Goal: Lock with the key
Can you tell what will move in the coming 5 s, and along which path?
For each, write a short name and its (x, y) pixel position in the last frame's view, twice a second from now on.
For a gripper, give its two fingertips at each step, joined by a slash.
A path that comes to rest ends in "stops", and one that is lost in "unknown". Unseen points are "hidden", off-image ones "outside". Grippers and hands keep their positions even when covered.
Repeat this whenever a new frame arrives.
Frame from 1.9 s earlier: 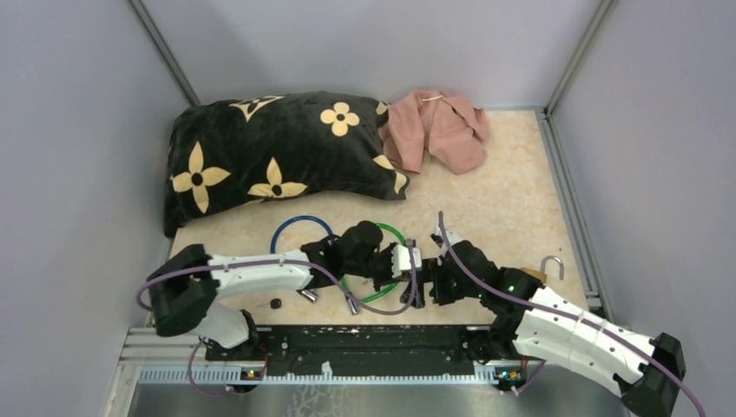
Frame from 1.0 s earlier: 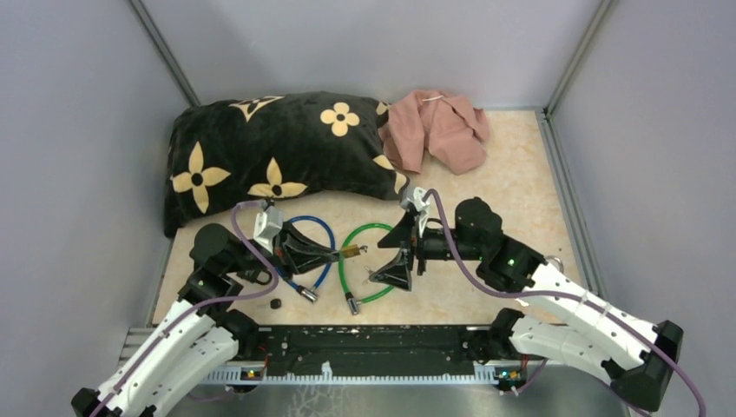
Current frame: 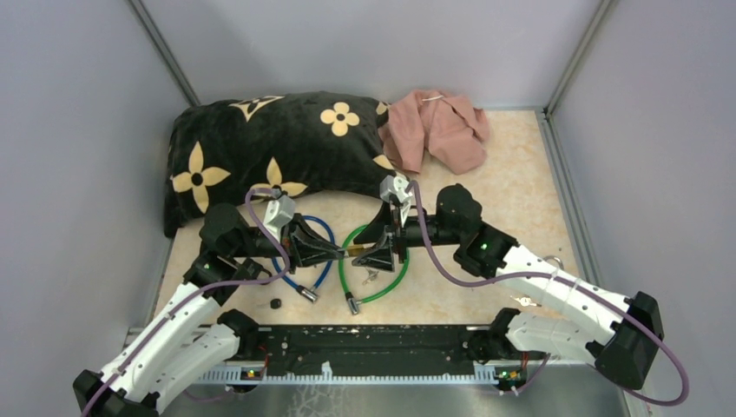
small brass padlock: (352, 250) (350, 250) (350, 250) (350, 249) (349, 248) (349, 248) (347, 254) (347, 257) (340, 246) (377, 291) (419, 302)
small silver padlock keys: hidden hidden hidden hidden hidden hidden (363, 256) (366, 263) (387, 263) (435, 273) (451, 275)
robot's left gripper: (342, 253)/(342, 253) (342, 249)/(342, 253) (337, 243)/(337, 262) (340, 252)/(340, 252) (343, 247)/(343, 247) (344, 246)/(344, 246) (340, 250)/(340, 250) (340, 252)/(340, 252) (333, 243)/(333, 243) (372, 284)/(372, 284) (421, 295)/(423, 297)
robot's right gripper: (352, 259)/(353, 240) (351, 252)/(351, 249) (354, 251)/(355, 248) (352, 253)/(352, 250) (345, 252)/(345, 249) (356, 264)/(362, 236) (364, 270)/(370, 248) (359, 258)/(360, 255) (386, 257)/(387, 255) (439, 273)/(441, 274) (441, 260)/(476, 267)

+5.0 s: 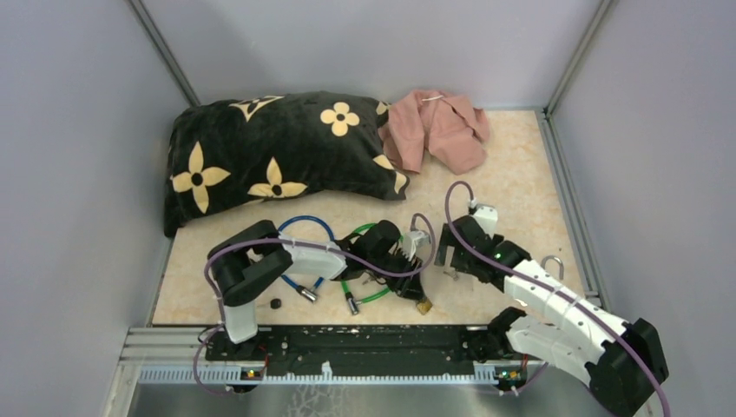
large brass padlock: (537, 275) (537, 275) (537, 275) (537, 275) (534, 273) (516, 262) (478, 235) (473, 233) (473, 233) (467, 232) (447, 239)
large silver padlock keys: (524, 301) (524, 301) (524, 301) (524, 301) (525, 299) (526, 286) (497, 251) (497, 250) (498, 251) (495, 249) hidden
robot's left gripper: (420, 292)/(425, 298) (401, 246)/(413, 271) (349, 240)/(363, 265) (349, 244)/(361, 271) (348, 244)/(360, 271) (352, 244)/(363, 272) (358, 240)/(367, 270) (358, 240)/(366, 270) (357, 239)/(366, 270) (358, 241)/(364, 273) (398, 243)/(390, 276)
robot's right gripper: (442, 256)/(477, 264) (503, 227)/(534, 249) (537, 246)/(560, 275) (539, 272)/(549, 305) (536, 270)/(544, 292) (517, 255)/(530, 270) (465, 229)/(491, 233) (472, 231)/(502, 238) (465, 243)/(489, 253) (468, 237)/(481, 241) (437, 256)/(451, 260)

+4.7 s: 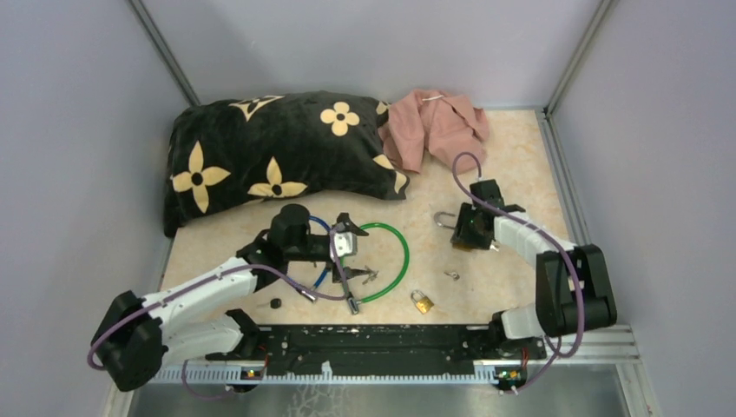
large brass padlock: (457, 233) (439, 245) (426, 252) (409, 235) (391, 236) (382, 238) (379, 231) (378, 221) (382, 216) (384, 220) (386, 214)
large silver padlock keys: (491, 247) hidden hidden (425, 232) (417, 241) hidden hidden hidden hidden hidden hidden
robot's left gripper: (369, 237)/(370, 271) (412, 234)/(405, 263) (412, 240)/(412, 240) (395, 232)/(395, 232) (368, 240)/(368, 240) (362, 239)/(362, 239) (362, 235)/(362, 235) (362, 223)/(362, 223) (367, 222)/(367, 222) (370, 228)/(370, 228) (376, 221)/(376, 221)
robot's right gripper: (455, 241)/(470, 246) (430, 261)/(443, 265) (427, 258)/(440, 261) (417, 236)/(438, 225) (398, 252)/(400, 222) (379, 247)/(379, 241) (372, 243)/(372, 236) (370, 232)/(370, 226) (371, 224)/(371, 217) (372, 230)/(373, 223) (369, 223)/(369, 216)

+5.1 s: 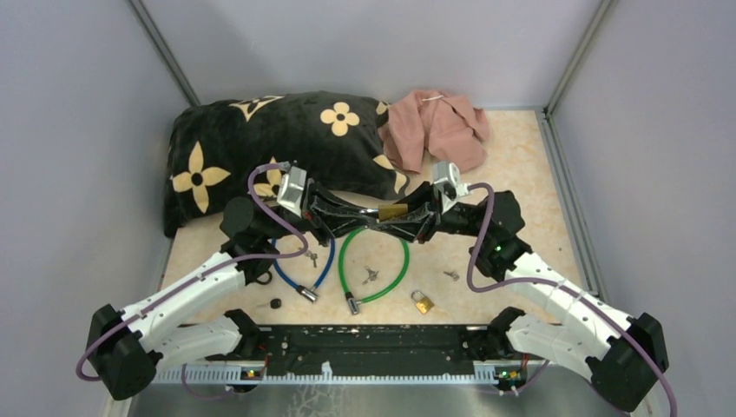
large brass padlock: (386, 213) (374, 235) (365, 249) (362, 252) (347, 239) (369, 244) (429, 237) (437, 240) stops
large silver padlock keys: hidden hidden (388, 256) (385, 259) (396, 252) (423, 233) (453, 234) hidden (421, 225) (424, 246) (424, 242)
robot's left gripper: (379, 220)/(379, 220) (379, 224)/(379, 224) (352, 248)/(352, 248) (351, 252)/(351, 252) (345, 245)/(345, 245) (344, 226)/(344, 226) (430, 227)/(430, 227) (414, 223)/(432, 230) (346, 199)/(368, 219) (278, 201)/(302, 209) (251, 205)/(278, 205)
robot's right gripper: (368, 223)/(369, 216) (374, 239)/(377, 209) (389, 256)/(396, 228) (379, 258)/(381, 247) (384, 255)/(384, 253) (420, 228)/(421, 228) (458, 227)/(459, 227) (458, 223)/(459, 223) (428, 218)/(429, 218) (434, 235)/(435, 235) (420, 213)/(454, 210)

